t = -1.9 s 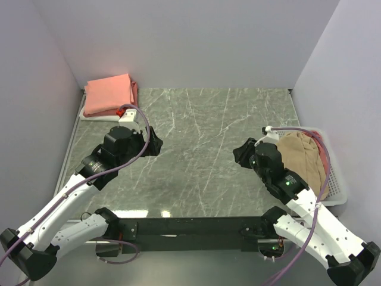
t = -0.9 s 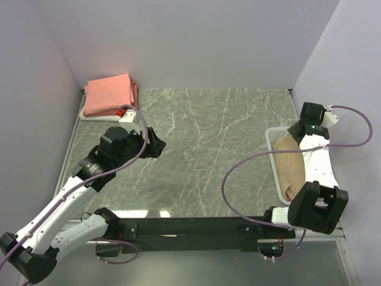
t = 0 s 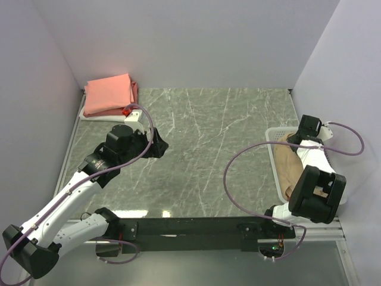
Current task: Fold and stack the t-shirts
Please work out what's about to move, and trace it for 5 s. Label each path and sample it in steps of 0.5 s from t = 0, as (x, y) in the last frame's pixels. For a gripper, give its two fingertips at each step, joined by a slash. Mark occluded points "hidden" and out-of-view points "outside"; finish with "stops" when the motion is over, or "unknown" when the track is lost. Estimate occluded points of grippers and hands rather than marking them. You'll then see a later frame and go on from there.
tan t-shirt: (302, 164) (296, 161) (266, 114) (236, 134) (207, 155) (198, 161) (201, 161) (210, 159) (213, 156) (216, 153) (208, 141)
robot's left gripper: (150, 143)/(167, 145) (150, 143)/(167, 144) (146, 141)/(164, 141) (146, 144)/(163, 142) (155, 172)/(168, 167) (149, 163)/(161, 156) (158, 165)/(169, 159) (172, 166)/(183, 162) (179, 156)/(187, 153) (186, 144)/(186, 144) (155, 119)/(155, 119)
robot's right gripper: (293, 145)/(293, 145) (303, 124)/(303, 124) (271, 80)/(271, 80) (215, 118)/(218, 119) (199, 169)/(206, 169) (180, 178)/(188, 177) (207, 165)/(207, 165) (244, 160)/(244, 160) (248, 148)/(248, 148) (248, 146)/(248, 146) (265, 122)/(265, 122)

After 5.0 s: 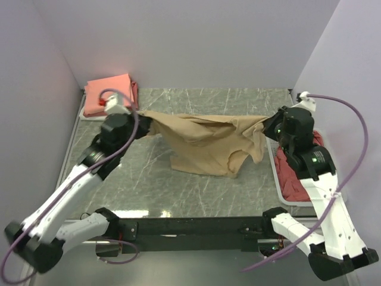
tan t-shirt: (207, 140) (208, 138) (170, 118) (199, 112) (204, 147) (204, 147) (200, 145) (190, 139) (185, 125) (188, 94) (192, 93)
robot's left gripper: (151, 118)/(151, 118) (136, 123)/(136, 123) (118, 104)/(118, 104) (126, 110)/(126, 110) (145, 150)/(145, 150) (142, 146)/(142, 146) (142, 146)/(142, 146) (140, 137)/(140, 137) (127, 114)/(127, 114) (122, 55)/(122, 55) (109, 55)/(110, 54)
robot's right gripper: (266, 120)/(266, 120) (278, 97)/(278, 97) (235, 90)/(235, 90) (261, 52)/(261, 52) (225, 117)/(236, 120) (228, 166)/(236, 170) (224, 170)/(231, 175) (230, 144)/(230, 144) (264, 106)/(264, 106) (254, 42)/(254, 42) (257, 67)/(257, 67)

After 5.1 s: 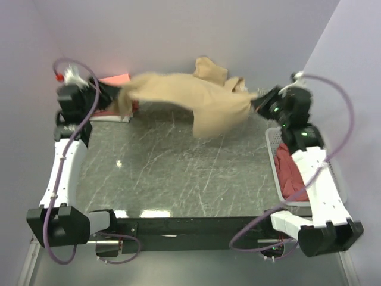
tan t-shirt: (193, 95) (194, 128) (195, 127) (195, 127) (194, 129) (193, 130) (193, 130) (193, 130) (192, 130) (193, 131) (202, 141)
robot's left gripper: (116, 93)/(121, 87) (122, 160)/(128, 150) (115, 154)/(119, 147) (117, 148)/(119, 143) (114, 149)/(114, 149) (112, 150)/(112, 150) (113, 149)/(113, 149) (114, 149)/(114, 149) (113, 146)/(113, 146) (106, 141)/(106, 141) (88, 101)/(88, 101)
robot's right gripper: (251, 101)/(251, 101) (243, 141)/(243, 141) (243, 142)/(243, 142) (243, 142)/(243, 142) (244, 145)/(244, 145) (244, 158)/(251, 162) (237, 166)/(244, 169) (237, 173)/(245, 177) (241, 163)/(241, 163) (260, 150)/(260, 150) (282, 113)/(282, 113)

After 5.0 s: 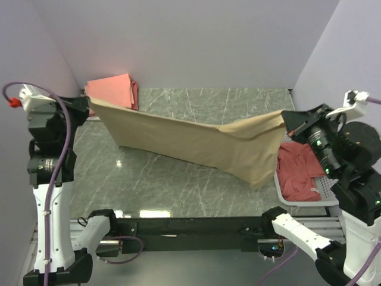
tan t-shirt: (202, 142) (193, 131) (187, 109) (184, 73) (187, 78) (180, 129) (181, 135) (182, 136) stops
robot's left gripper: (86, 97)/(86, 97) (59, 64)/(59, 64) (94, 37)/(94, 37) (78, 10)/(78, 10) (103, 85)/(103, 85) (107, 141)/(107, 141) (109, 151)/(109, 151) stops
robot's right gripper: (285, 110)/(285, 110) (347, 92)/(347, 92) (266, 21)/(266, 21) outside (250, 101)/(250, 101) (228, 169)/(228, 169) (216, 171)/(226, 175) (237, 148)/(245, 153) (235, 149)/(240, 152) (237, 154)/(237, 154) (243, 170)/(243, 170)

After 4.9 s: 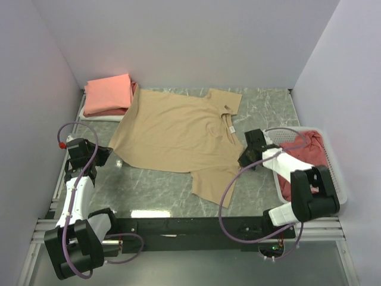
tan t-shirt: (182, 137) (184, 142) (185, 144) (185, 144) (188, 142) (191, 138) (191, 138) (191, 138) (191, 138) (191, 138) (194, 142)
robot's left gripper: (111, 149)/(111, 149) (111, 150)/(111, 150) (112, 151)/(112, 151) (114, 151)/(114, 151) (114, 151)/(114, 151) (116, 152)/(116, 152) (117, 157)/(117, 157) (116, 158)/(116, 158) stops
robot's right gripper: (242, 165)/(242, 165) (244, 173)/(246, 175) (235, 113)/(244, 118) (232, 117)/(238, 119) (241, 114)/(241, 114) (249, 105)/(255, 108) (239, 132)/(247, 136) (243, 175)/(250, 180) (242, 183)/(249, 188) (241, 182)/(241, 182) (247, 187)/(247, 187)

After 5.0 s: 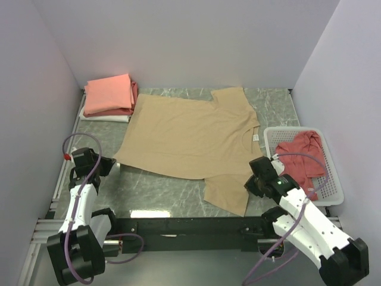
tan t-shirt: (194, 142) (195, 142) (195, 135) (196, 131) (196, 130) (196, 129) (196, 129) (196, 129) (196, 129) (189, 134) (184, 140)
robot's left gripper: (114, 160)/(114, 160) (116, 157)/(116, 157) (120, 140)/(120, 140) (121, 132)/(121, 132) (122, 132)/(122, 132) (125, 131)/(125, 131) (121, 132)/(125, 124) (118, 152)/(122, 145) (124, 149)/(126, 146) (115, 156)/(115, 156) (108, 172)/(108, 172)
robot's right gripper: (247, 187)/(247, 187) (246, 176)/(246, 176) (245, 155)/(245, 155) (246, 146)/(246, 146) (247, 146)/(247, 146) (248, 145)/(248, 145) (246, 144)/(251, 147) (236, 149)/(242, 153) (232, 156)/(239, 159) (234, 157)/(241, 161) (237, 175)/(245, 179)

